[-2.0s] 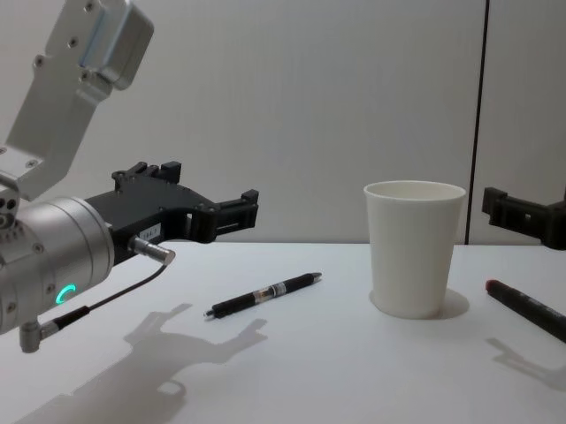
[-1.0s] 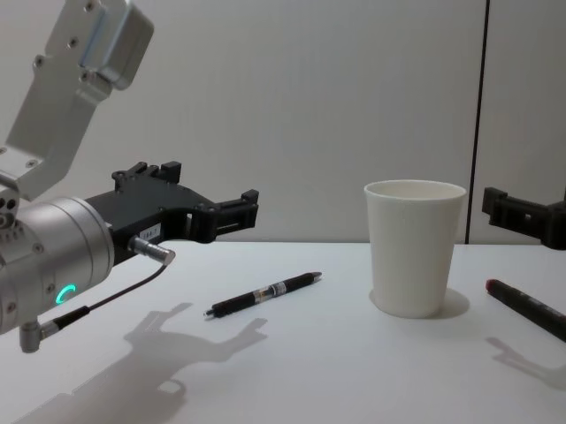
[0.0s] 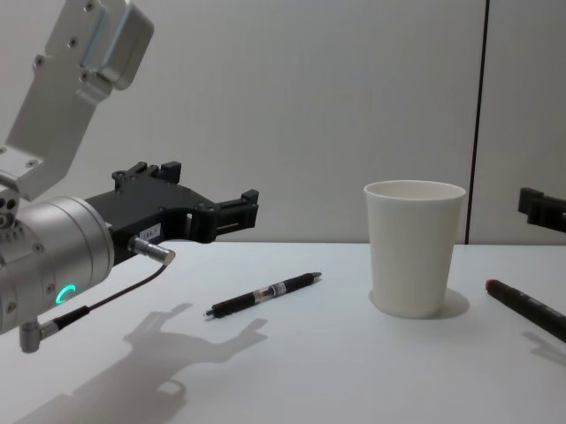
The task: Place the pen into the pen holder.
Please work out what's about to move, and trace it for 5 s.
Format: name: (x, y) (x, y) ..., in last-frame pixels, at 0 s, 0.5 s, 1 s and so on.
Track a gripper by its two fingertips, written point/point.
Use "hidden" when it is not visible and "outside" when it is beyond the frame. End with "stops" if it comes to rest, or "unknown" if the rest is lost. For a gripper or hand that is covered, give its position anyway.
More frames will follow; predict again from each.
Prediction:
black marker with red ends: (533, 312) (533, 312) (533, 312) (533, 312) (533, 312) (533, 312) (530, 315) (527, 316) (527, 314) (528, 313) (518, 307)
right gripper: (525, 201)/(564, 194) (533, 219)/(564, 212) (528, 251)/(564, 242) (522, 284)/(564, 271) (516, 309)/(564, 294) (511, 326)/(564, 309) (513, 329)/(564, 312) (514, 328)/(564, 314) (513, 325)/(562, 315) (517, 323)/(546, 315) (524, 317)/(542, 310)

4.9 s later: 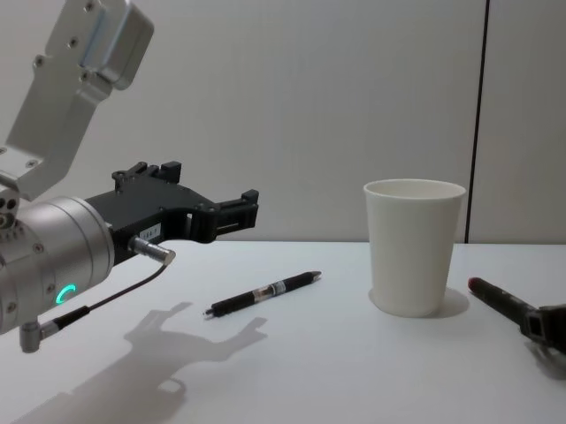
black marker with red ends: (518, 311) (517, 290) (514, 230) (518, 148) (511, 78) (480, 64) (443, 90) (414, 115) (402, 130) (390, 151) (378, 187)
right gripper: (524, 322)/(542, 314) (523, 301)/(541, 294) (516, 236)/(534, 231) (518, 154)/(536, 149) (509, 85)/(527, 82) (478, 71)/(497, 69) (443, 97)/(461, 94) (414, 124)/(432, 120) (401, 139)/(420, 135) (394, 149)/(415, 145) (393, 154)/(421, 152)

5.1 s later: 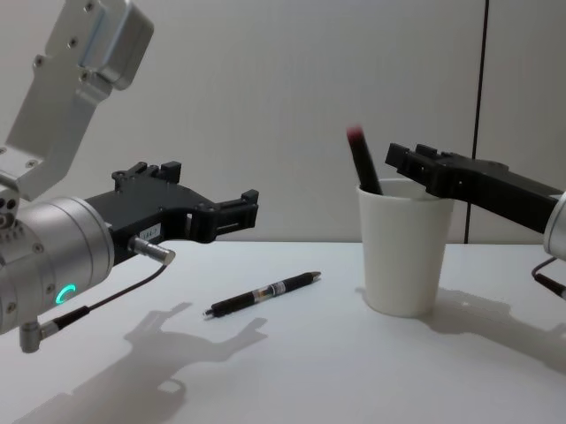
black marker with red ends: (376, 194) (391, 228) stops
left gripper: (174, 170)/(252, 200) (174, 170)/(252, 200) (174, 170)/(252, 200) (174, 170)/(252, 200) (174, 170)/(252, 200) (174, 170)/(252, 200) (174, 170)/(252, 200) (172, 183)/(246, 212) (169, 195)/(241, 224) (168, 210)/(236, 238) (171, 233)/(233, 260)
right gripper: (393, 155)/(422, 154) (391, 152)/(436, 152) (400, 142)/(457, 145) (438, 129)/(499, 133) (447, 153)/(513, 154) (469, 180)/(544, 174) (489, 199)/(564, 193) stops

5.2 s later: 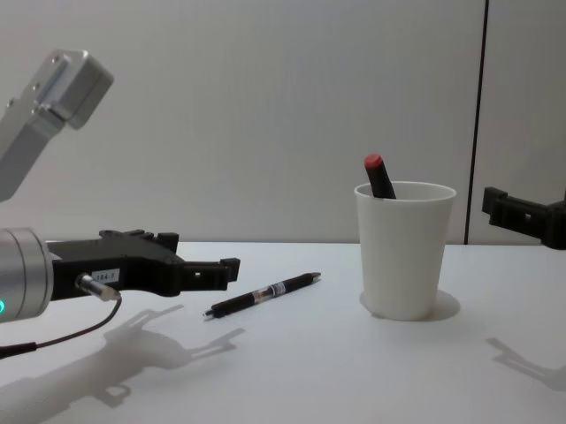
left gripper: (172, 242)/(233, 269) (183, 251)/(240, 276) (199, 259)/(252, 285) (207, 267)/(259, 292) (210, 275)/(261, 297) (215, 284)/(264, 307) (219, 288)/(265, 311) (223, 289)/(265, 312) (228, 290)/(265, 311) (232, 291)/(264, 309) (235, 291)/(262, 307)

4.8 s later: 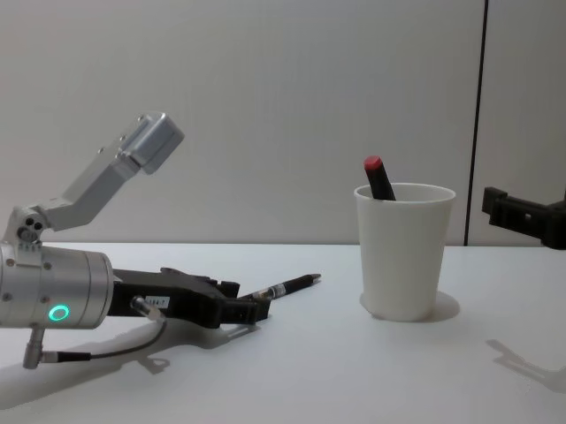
black ballpoint pen: (263, 295) (263, 295) (263, 295) (264, 294) (262, 285) (246, 256) (221, 216) (243, 188) (294, 156) (320, 130) (347, 134)
left gripper: (234, 291)/(263, 308) (237, 291)/(261, 306) (238, 291)/(256, 302) (239, 291)/(252, 300) (237, 283)/(249, 291) (220, 256)/(232, 264) (194, 218)/(206, 226) (214, 189)/(226, 200) (260, 158)/(272, 171) (283, 134)/(296, 149) (307, 140)/(321, 155)

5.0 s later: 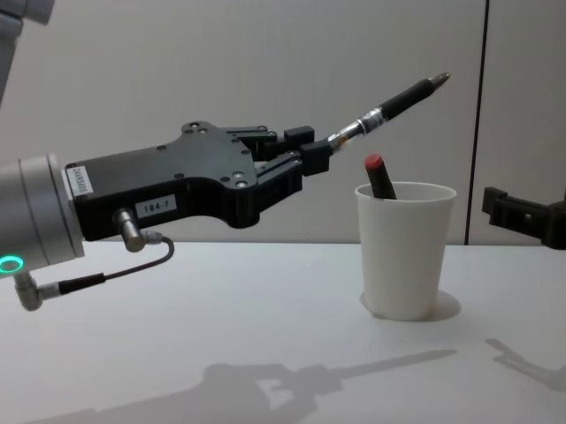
black ballpoint pen: (347, 134) (351, 136) (356, 138) stops
left gripper: (307, 140)/(321, 155) (311, 141)/(325, 158) (314, 143)/(329, 160) stops
right gripper: (490, 200)/(564, 193) (487, 190)/(564, 196) (484, 181)/(564, 199) (482, 165)/(561, 197) (479, 123)/(534, 176) (476, 80)/(507, 156) (462, 51)/(482, 139) (433, 47)/(461, 135) (411, 54)/(446, 136) (396, 58)/(432, 132) (403, 78)/(421, 115)

